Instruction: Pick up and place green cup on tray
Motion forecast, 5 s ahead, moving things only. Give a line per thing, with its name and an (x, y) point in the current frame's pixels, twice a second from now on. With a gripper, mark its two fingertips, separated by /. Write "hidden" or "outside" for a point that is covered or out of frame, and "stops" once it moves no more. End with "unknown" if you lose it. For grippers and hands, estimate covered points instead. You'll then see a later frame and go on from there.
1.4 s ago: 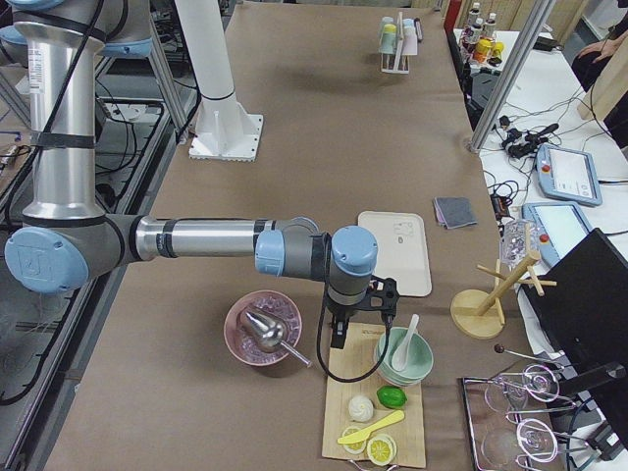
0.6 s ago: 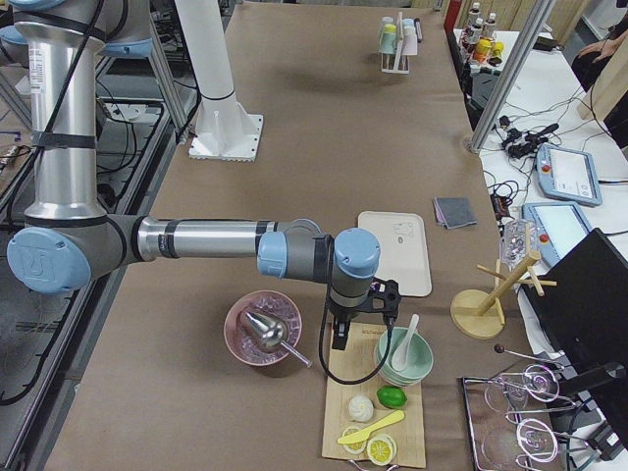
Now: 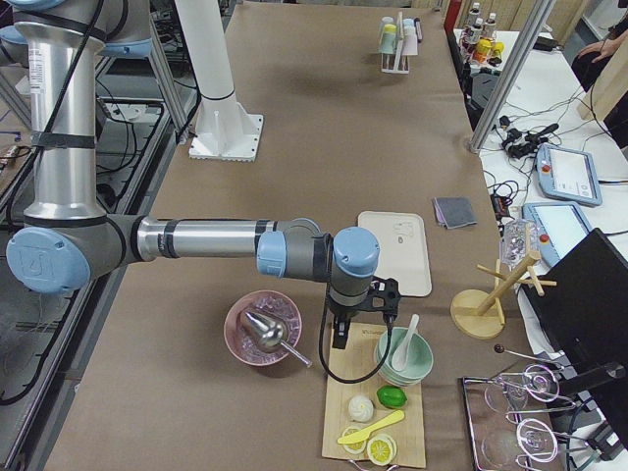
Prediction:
robot's left gripper: outside outside outside outside (397, 7)/(385, 7) (394, 21)/(384, 20) (390, 29)/(381, 28) (388, 36)/(378, 34) (388, 42)/(379, 40) stops
robot's right gripper: (343, 307)/(339, 342) (343, 308)/(340, 343) (347, 313)/(346, 349) (371, 275)/(369, 306) (383, 260)/(381, 288) (388, 266)/(389, 292) (390, 270)/(393, 296) (389, 274)/(394, 301) (386, 280)/(390, 307) (384, 285)/(387, 310) (385, 288)/(387, 309)

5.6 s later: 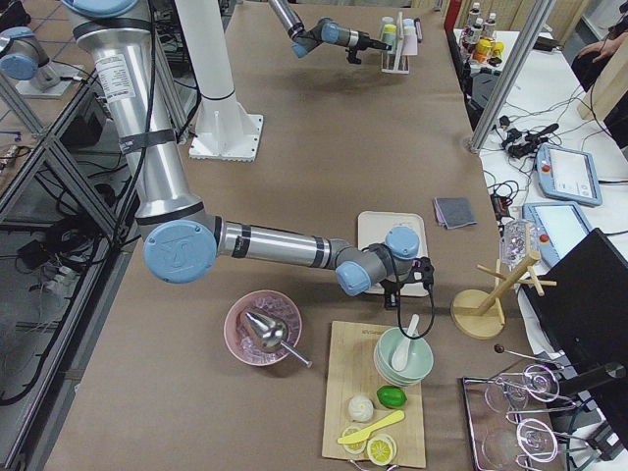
cream rectangular tray: (392, 253) (392, 253) (392, 253) (392, 253) (392, 253) (392, 253) (397, 245) (401, 237) (405, 224) (409, 194) (396, 166)
robot's right gripper: (387, 289)/(389, 307) (389, 290)/(390, 305) (389, 293)/(390, 303) (389, 293)/(390, 303) (390, 295)/(390, 300) (390, 295)/(391, 300) (390, 296)/(391, 299) (395, 287)/(395, 289) (411, 262)/(412, 264) (412, 219)/(412, 220) (394, 181)/(394, 182)

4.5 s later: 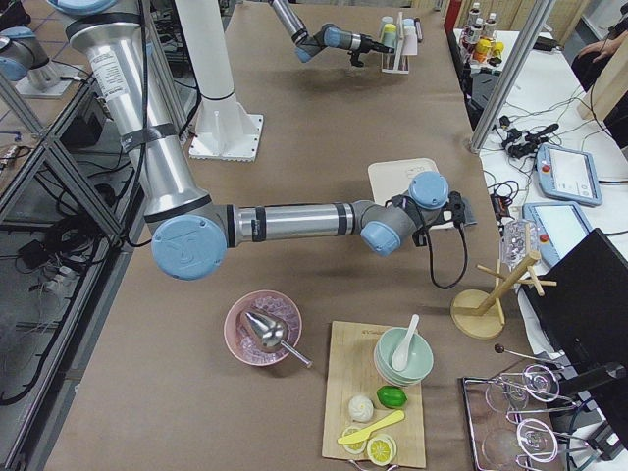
cream rectangular tray: (410, 195) (397, 167) (384, 139) (374, 135) (366, 139) (362, 142) stops
pale green cup: (388, 42) (389, 41) (390, 40) (393, 35) (395, 28) (397, 23) (399, 19) (400, 20) (399, 35) (396, 49) (388, 68)
robot's left gripper: (395, 53)/(388, 50) (395, 53)/(389, 50) (396, 51)/(390, 48) (397, 48)/(391, 44) (400, 42)/(395, 37) (402, 36)/(398, 31) (403, 31)/(398, 26) (406, 28)/(401, 27) (407, 36)/(402, 41) (408, 47)/(400, 58) (397, 67)/(386, 80)
robot's right gripper: (412, 221)/(413, 223) (395, 183)/(395, 184) (377, 163)/(377, 164) (360, 163)/(360, 164) (356, 167)/(356, 168) (357, 169)/(357, 171) (357, 170)/(357, 171) (361, 158)/(360, 173) (377, 157)/(374, 180) (371, 181)/(379, 203) (369, 206)/(384, 225)

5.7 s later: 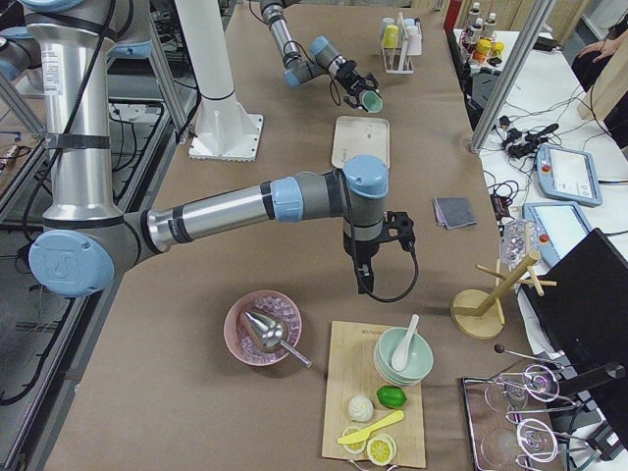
pale green cup: (370, 101) (365, 111) (364, 116) (364, 120) (362, 123) (362, 124) (363, 126) (364, 127) stops
robot's left gripper: (381, 104)/(369, 115) (375, 112)/(364, 123) (373, 117)/(365, 128) (374, 120)/(367, 130) (373, 122)/(365, 132) (372, 122)/(365, 133) (372, 123)/(364, 134) (372, 122)/(364, 134) (371, 122)/(362, 134) (373, 116)/(363, 128) (379, 99)/(369, 112)
robot's right gripper: (357, 263)/(363, 294) (351, 280)/(352, 314) (367, 283)/(366, 318) (371, 281)/(369, 315) stops

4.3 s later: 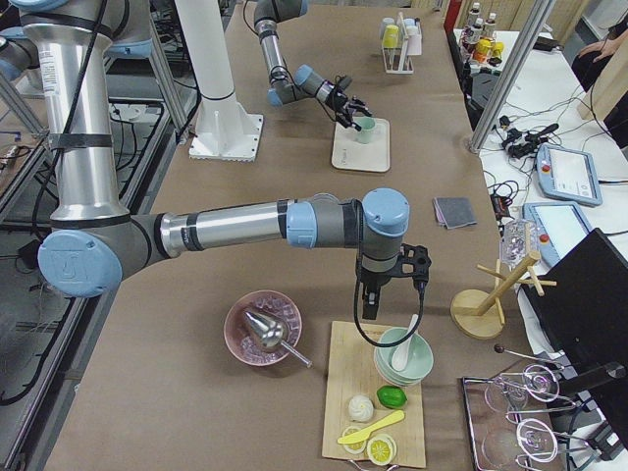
robot's left gripper: (372, 119)/(363, 132) (376, 106)/(366, 118) (387, 84)/(377, 97) (399, 47)/(391, 59) (410, 9)/(405, 19) outside outside outside outside outside outside

